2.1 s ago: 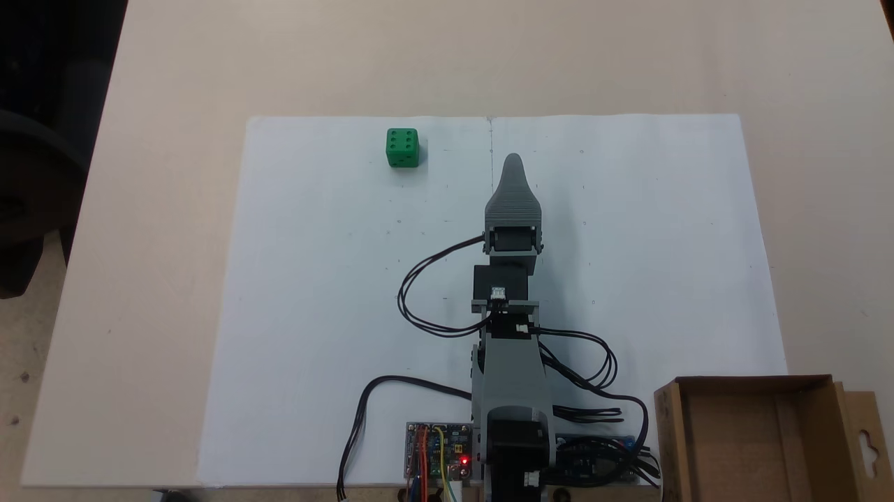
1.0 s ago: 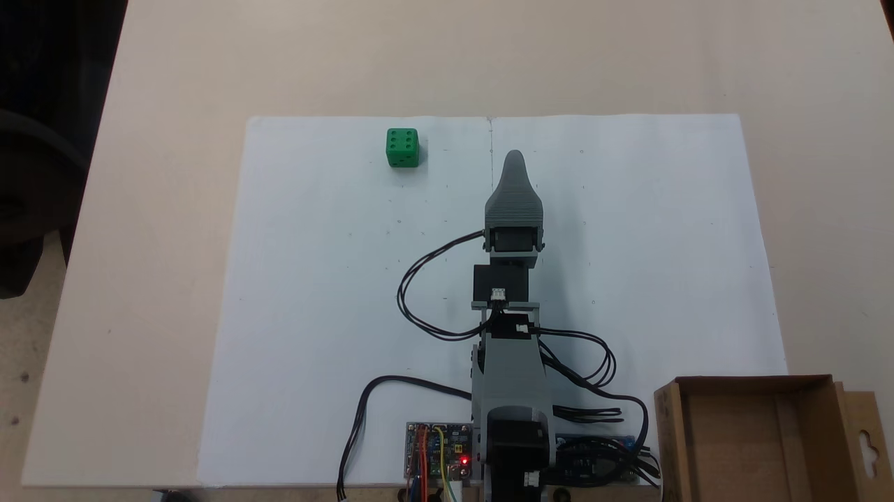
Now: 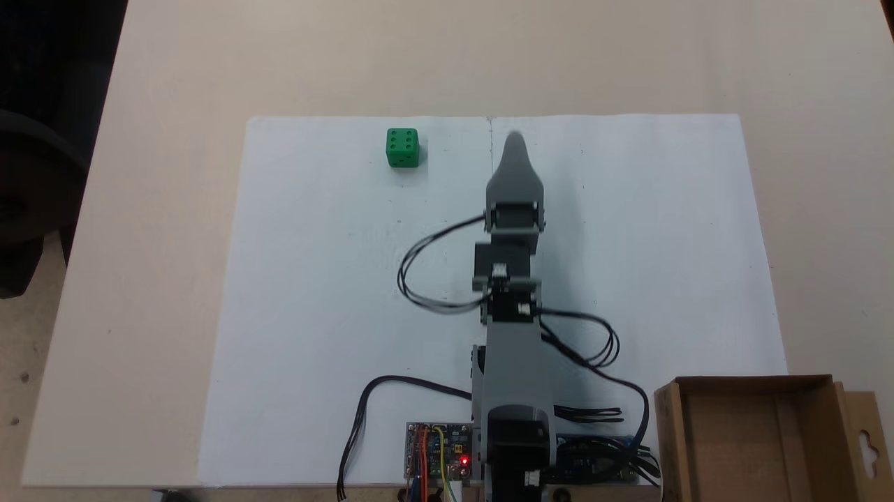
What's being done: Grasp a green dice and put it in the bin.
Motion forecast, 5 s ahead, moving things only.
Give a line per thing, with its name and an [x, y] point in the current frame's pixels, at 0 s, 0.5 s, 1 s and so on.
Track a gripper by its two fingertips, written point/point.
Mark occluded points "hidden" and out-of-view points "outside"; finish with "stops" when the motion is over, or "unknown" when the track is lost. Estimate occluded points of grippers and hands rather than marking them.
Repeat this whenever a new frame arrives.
gripper: [516, 133]/[510, 155] [505, 103]/[500, 145] [462, 94]/[463, 141] [464, 102]/[457, 144] [419, 109]/[415, 148] [414, 113]/[410, 151] [410, 121]/[405, 158] [405, 128]/[400, 165] [405, 136]/[400, 169] [404, 151]/[401, 170] [445, 116]/[438, 136]

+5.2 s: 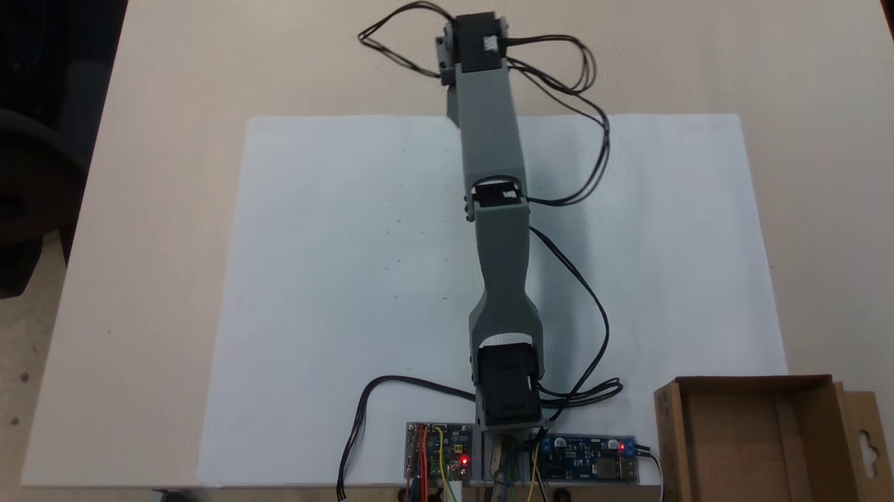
gripper: [480, 90]/[470, 111] [656, 78]/[633, 97] [796, 216]/[763, 226] [865, 353]/[827, 356] [856, 455]/[818, 456] [808, 455]/[774, 457] [833, 453]/[776, 457] [867, 313]/[814, 339] [740, 111]/[705, 159] [545, 91]/[536, 140] [517, 151]/[512, 195]

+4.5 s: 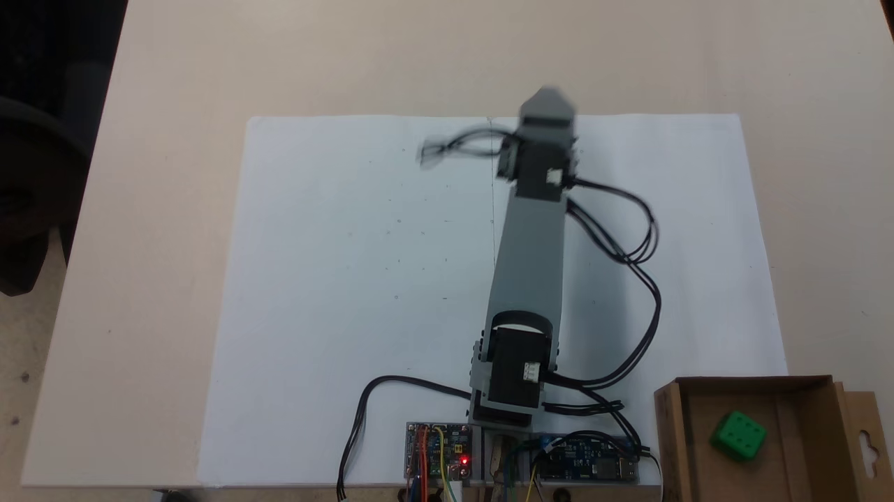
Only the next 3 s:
gripper: [545, 91]/[536, 140] [517, 151]/[512, 195] [514, 201]/[509, 240] [522, 177]/[517, 209] [522, 165]/[517, 190] stops

